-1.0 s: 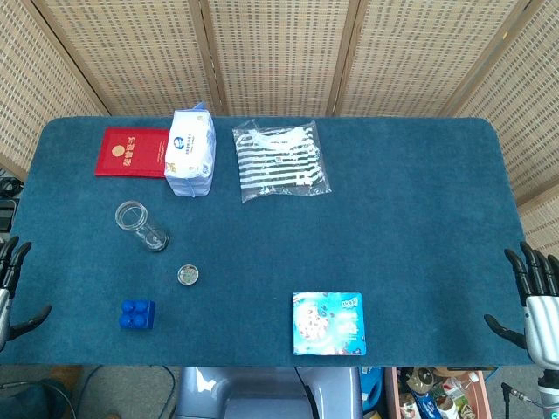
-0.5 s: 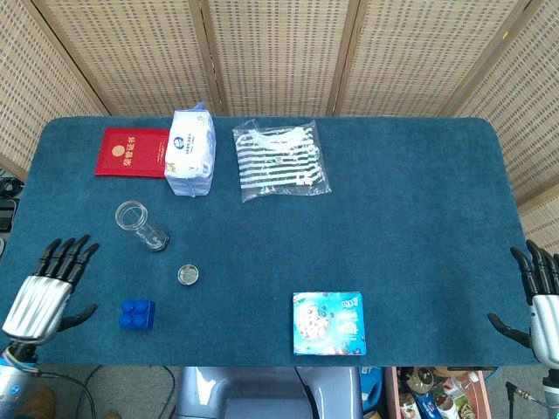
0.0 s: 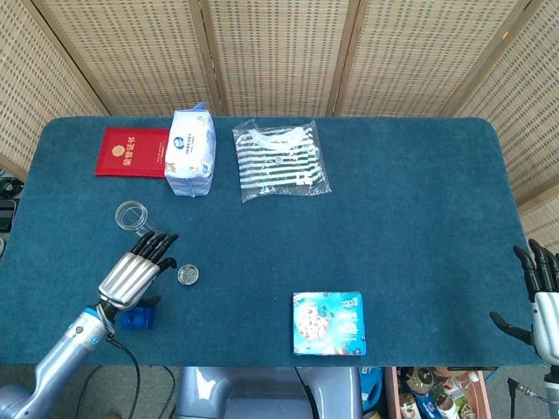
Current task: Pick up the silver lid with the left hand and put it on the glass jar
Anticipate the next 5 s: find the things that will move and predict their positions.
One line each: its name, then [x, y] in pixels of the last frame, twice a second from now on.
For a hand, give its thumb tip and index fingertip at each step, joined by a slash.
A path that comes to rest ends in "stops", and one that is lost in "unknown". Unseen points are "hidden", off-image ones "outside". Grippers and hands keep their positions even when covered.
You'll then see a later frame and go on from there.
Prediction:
silver lid: [188, 275] [188, 275] [188, 275] [188, 275] [192, 270] [205, 255] [175, 221] [140, 210] [129, 210] stops
left robot hand: [160, 298]/[175, 266] [173, 289]/[183, 266] [183, 279]/[189, 268] [186, 277]/[190, 268] [190, 272]/[193, 265] [201, 256]/[204, 250] [170, 222]/[172, 216] [139, 211]/[140, 205] [129, 212]/[130, 206] [125, 213]/[126, 208] [125, 212]/[133, 186]

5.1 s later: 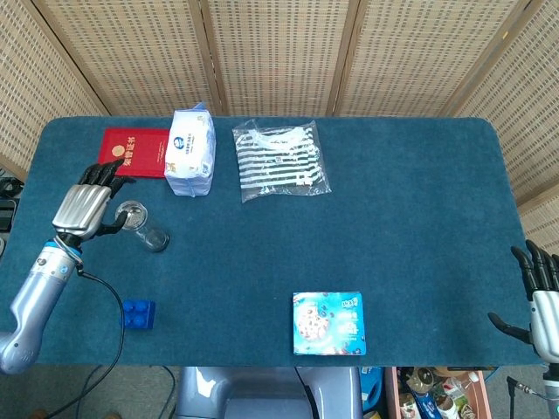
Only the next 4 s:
left robot hand: [126, 212]/[135, 181] [120, 214]/[123, 161] [101, 228]/[122, 223] [104, 222]/[125, 218] [109, 223]/[128, 220] [114, 226]/[132, 223] [114, 225]/[132, 221] [99, 217]/[124, 207] [40, 271]/[4, 218]

